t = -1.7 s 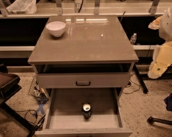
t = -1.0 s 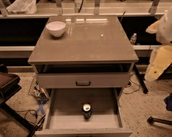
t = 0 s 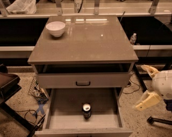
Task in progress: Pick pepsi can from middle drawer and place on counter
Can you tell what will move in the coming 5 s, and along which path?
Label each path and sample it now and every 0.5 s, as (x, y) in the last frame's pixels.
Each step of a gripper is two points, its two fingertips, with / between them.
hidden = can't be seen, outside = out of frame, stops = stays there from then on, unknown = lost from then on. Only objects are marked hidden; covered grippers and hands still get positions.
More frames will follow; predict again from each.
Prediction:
robot gripper: (134, 108)/(141, 67) (129, 113)/(137, 72) (121, 117)/(129, 78) (110, 122)/(117, 85) (98, 125)/(106, 92) (90, 125)/(99, 94) (87, 123)/(96, 93) (85, 120)/(94, 93) (84, 119)/(91, 93) (83, 117)/(89, 97) (83, 115)/(86, 102)

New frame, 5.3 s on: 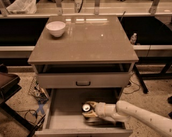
blue pepsi can: (87, 111) (86, 112) (90, 108) (95, 103) (101, 90) (106, 77) (111, 68) (110, 62) (106, 47) (99, 38) (97, 35)
robot gripper: (83, 114)/(85, 102) (82, 114)/(85, 103) (85, 111)/(88, 100) (90, 105)/(93, 94) (95, 91)/(100, 80) (99, 76)/(104, 66) (103, 66)/(110, 56) (101, 61)/(108, 51) (98, 44)/(105, 35) (92, 36)/(99, 28) (90, 32)/(97, 25)

